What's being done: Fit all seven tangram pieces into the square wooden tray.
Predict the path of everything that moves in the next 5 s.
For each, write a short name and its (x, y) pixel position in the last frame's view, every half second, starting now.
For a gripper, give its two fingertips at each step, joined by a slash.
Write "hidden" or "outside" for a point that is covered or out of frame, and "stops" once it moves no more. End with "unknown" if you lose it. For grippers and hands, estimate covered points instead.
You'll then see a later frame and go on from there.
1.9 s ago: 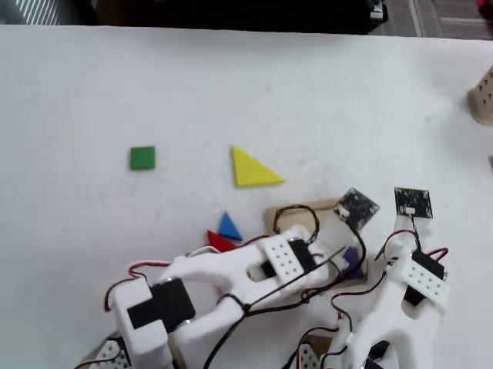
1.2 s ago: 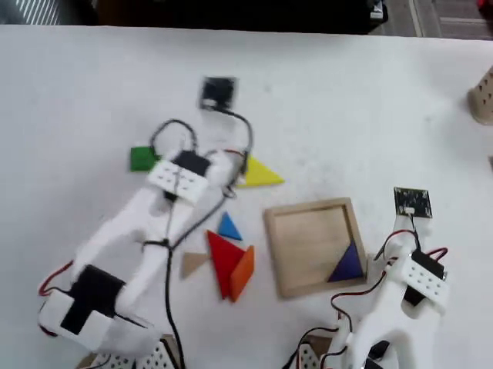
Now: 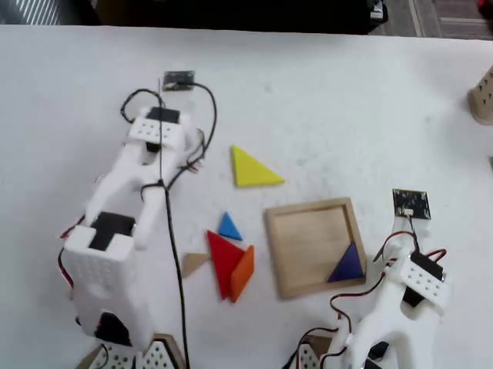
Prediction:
orange parallelogram: (242, 274) (242, 274) (242, 274) (242, 274) hidden (243, 278) hidden hidden hidden (238, 292) (236, 292)
large red triangle: (225, 259) (225, 259) (225, 259) (225, 259) (225, 259) (225, 259) (226, 273) (226, 278) (226, 278) hidden hidden
left gripper: (177, 169)/(186, 171) (217, 206)/(226, 211) (236, 249)/(244, 257) (229, 263)/(238, 273) (227, 269)/(243, 294) (232, 263)/(250, 286) (237, 274)/(250, 302) (237, 279)/(248, 307) (237, 281)/(246, 304) (235, 281)/(246, 300) (232, 281)/(243, 298)

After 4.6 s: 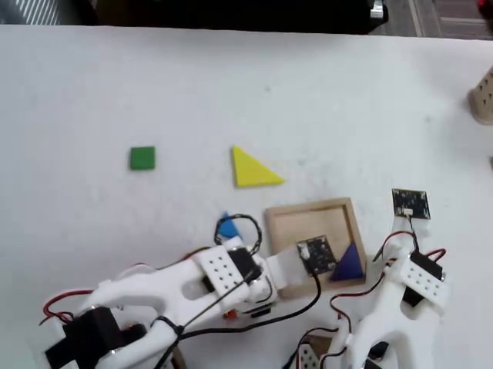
orange parallelogram: (238, 292) (235, 292) (232, 291) (230, 291) hidden hidden (273, 222) (301, 240) (310, 251) stops
small blue triangle: (229, 228) (229, 228) (229, 228) (229, 228) (237, 219) (240, 217) hidden (240, 217) stops
left gripper: (235, 281)/(246, 299) (231, 281)/(242, 298) (228, 280)/(239, 297) (225, 280)/(235, 297) (224, 263)/(237, 278) (232, 246)/(245, 260) (262, 221)/(278, 233) (294, 233)/(307, 248) (302, 245)/(316, 262) (294, 240)/(306, 253) (293, 248)/(302, 257)

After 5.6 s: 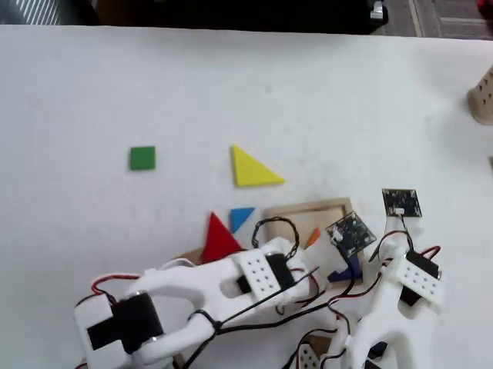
square wooden tray: (315, 248) (315, 248) (315, 248) (315, 248) (315, 248) (316, 247) (314, 248) (317, 247) (317, 246) (318, 245) (327, 233)
orange parallelogram: (312, 254) (319, 260) (321, 261) hidden hidden (340, 244) (334, 246) (337, 238) (340, 236) (342, 234) (357, 229)
left gripper: (308, 271)/(314, 280) (307, 258)/(313, 266) (304, 259)/(311, 267) (309, 257)/(317, 265) (319, 252)/(328, 261) (331, 244)/(340, 254) (317, 264)/(324, 272) (330, 264)/(337, 272) (329, 255)/(336, 263) (328, 245)/(336, 254) (342, 238)/(350, 245)

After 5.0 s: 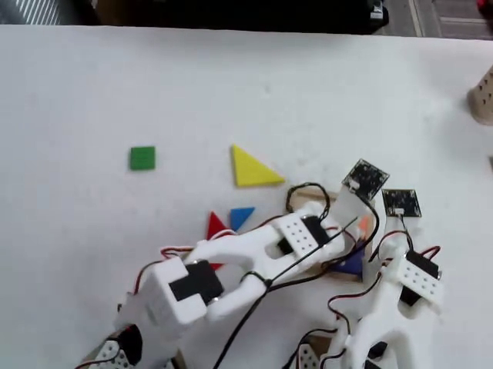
square wooden tray: (327, 233) (327, 233) (327, 234) (323, 236) (314, 241) (304, 246) (295, 253) stops
purple triangle: (351, 261) (351, 261) (350, 261) (347, 263) (339, 266) (331, 269) (322, 274) stops
orange parallelogram: (357, 229) (357, 229) (356, 229) (352, 230) (341, 232) (331, 234) (321, 238) stops
left gripper: (342, 238)/(350, 245) (276, 212)/(285, 217) (210, 186)/(220, 190) (167, 169)/(177, 171) (157, 166)/(167, 167) (147, 163)/(157, 163) (143, 163)/(153, 163) (189, 189)/(198, 192) (264, 231)/(272, 238) (304, 247)/(311, 255) (308, 247)/(315, 255)
right gripper: (377, 264)/(367, 261) (379, 257)/(370, 254) (382, 250)/(373, 247) (378, 243)/(369, 240) (365, 234)/(356, 232) (352, 226)/(342, 224) (343, 234)/(333, 233) (351, 242)/(341, 240) (366, 242)/(357, 238) (373, 241)/(364, 238) (373, 241)/(364, 238)

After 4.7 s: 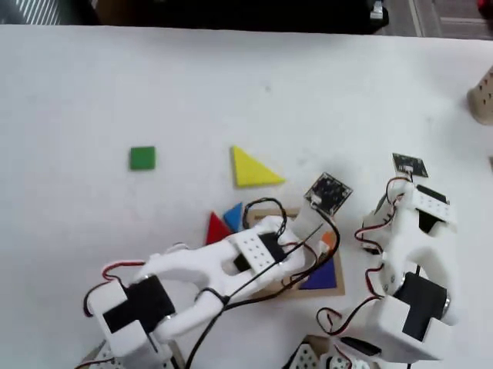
left gripper: (310, 246)/(317, 254) (307, 248)/(314, 255) (255, 210)/(264, 216) (204, 181)/(214, 185) (163, 171)/(173, 172) (118, 170)/(129, 168) (118, 175)/(128, 174) (156, 191)/(167, 193) (191, 207)/(211, 213) (211, 217)/(246, 227) (212, 213)/(246, 223)
right gripper: (373, 241)/(364, 238) (373, 241)/(364, 238) (373, 241)/(364, 238) (372, 241)/(363, 238) (371, 241)/(362, 238) (371, 241)/(362, 238) (370, 242)/(361, 238) (364, 242)/(354, 238) (360, 241)/(350, 238) stops

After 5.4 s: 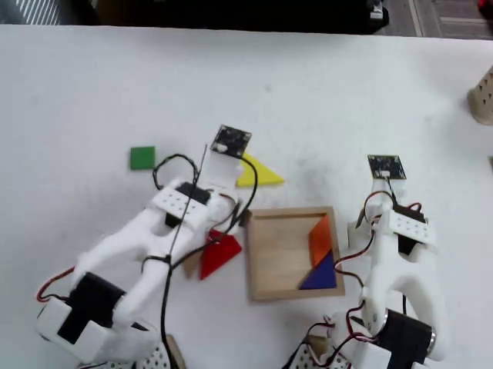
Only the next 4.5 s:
small blue triangle: hidden hidden (226, 214) (225, 214) (224, 215) (224, 215) (213, 216) hidden hidden hidden
left gripper: (213, 210)/(246, 221) (206, 208)/(244, 217) (208, 206)/(245, 215) (211, 206)/(242, 214) (212, 207)/(238, 214) (214, 207)/(234, 214) (208, 207)/(223, 213) (200, 218)/(240, 233) (203, 215)/(232, 228) (206, 214)/(227, 224)

